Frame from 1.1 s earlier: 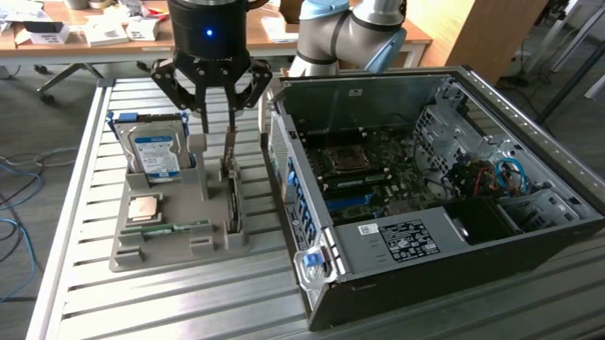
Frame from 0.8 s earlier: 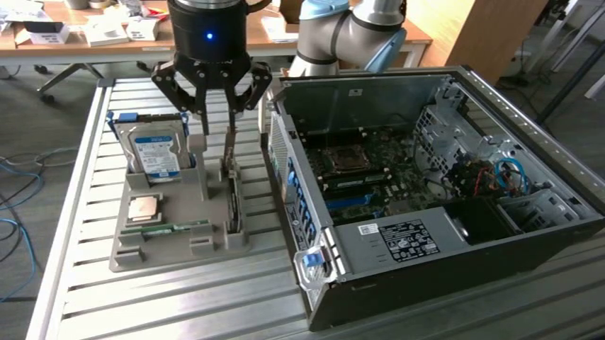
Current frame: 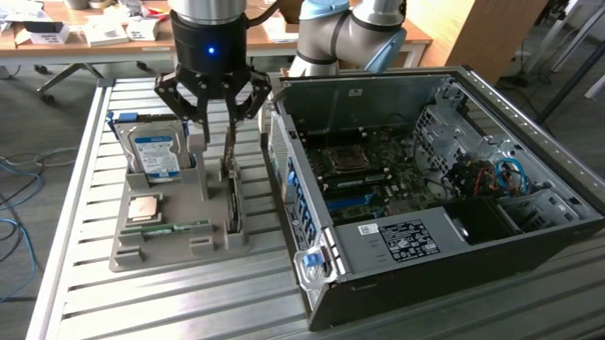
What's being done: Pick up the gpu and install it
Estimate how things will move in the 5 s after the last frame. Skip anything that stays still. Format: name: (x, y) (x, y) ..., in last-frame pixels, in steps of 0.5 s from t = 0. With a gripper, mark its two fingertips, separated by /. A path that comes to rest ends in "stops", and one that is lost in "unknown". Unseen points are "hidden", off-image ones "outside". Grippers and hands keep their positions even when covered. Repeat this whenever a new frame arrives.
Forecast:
gripper: (233, 140)/(210, 141) (233, 142)/(211, 143) (236, 142)/(214, 143) (236, 146)/(214, 148) (237, 150)/(215, 152) (238, 151)/(216, 152) (240, 152)/(219, 153) (244, 152)/(222, 153) (244, 155)/(222, 156) (244, 159)/(223, 161) (244, 161)/(223, 162)

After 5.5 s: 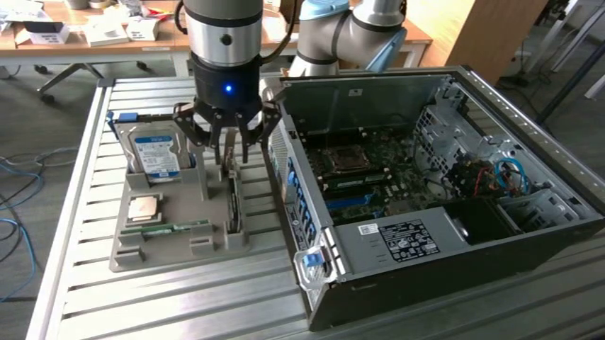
gripper: (245, 161)/(223, 162) (247, 161)/(221, 163) (247, 165)/(221, 167) (247, 169)/(222, 171) (247, 170)/(222, 172) (248, 173)/(222, 175) (248, 175)/(223, 177) (248, 179)/(223, 181) (249, 183)/(224, 185) stops

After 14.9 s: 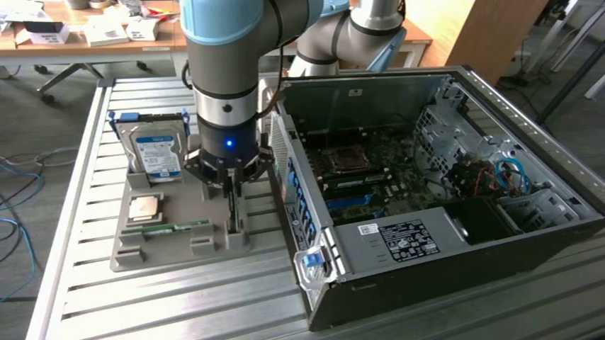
graphics card: (231, 189) (231, 187) (231, 185) (231, 183) (230, 176) (230, 168) (230, 161) (229, 153) (228, 143) (227, 133) (226, 122)
gripper: (240, 194)/(230, 195) (240, 194)/(230, 195) (239, 193)/(229, 195) (239, 189)/(229, 190) (238, 182)/(228, 183) (238, 174)/(227, 175) (237, 167)/(226, 168) (236, 159)/(225, 160) (235, 149)/(224, 150) (234, 138)/(222, 139) (233, 126)/(221, 127)

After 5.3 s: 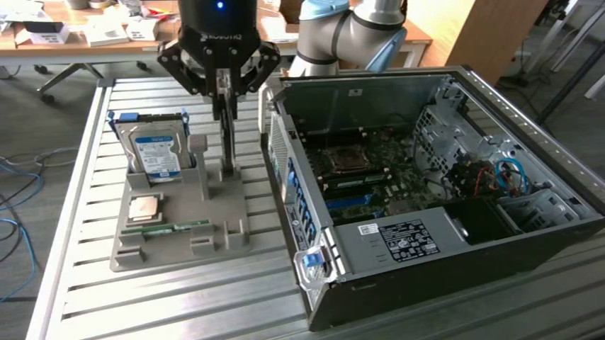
graphics card: (226, 116) (226, 108) (225, 100) (225, 93) (230, 91) (239, 91) (250, 90) (262, 90) (275, 89) (289, 89) (304, 87)
gripper: (233, 118)/(220, 119) (231, 105)/(218, 105) (231, 96)/(217, 96) (231, 95)/(217, 96) (234, 95)/(221, 95) (243, 94)/(230, 95) (253, 93)/(240, 94) (265, 92)/(252, 92) (278, 91)/(265, 91) (292, 89)/(279, 90) (306, 88)/(293, 88)

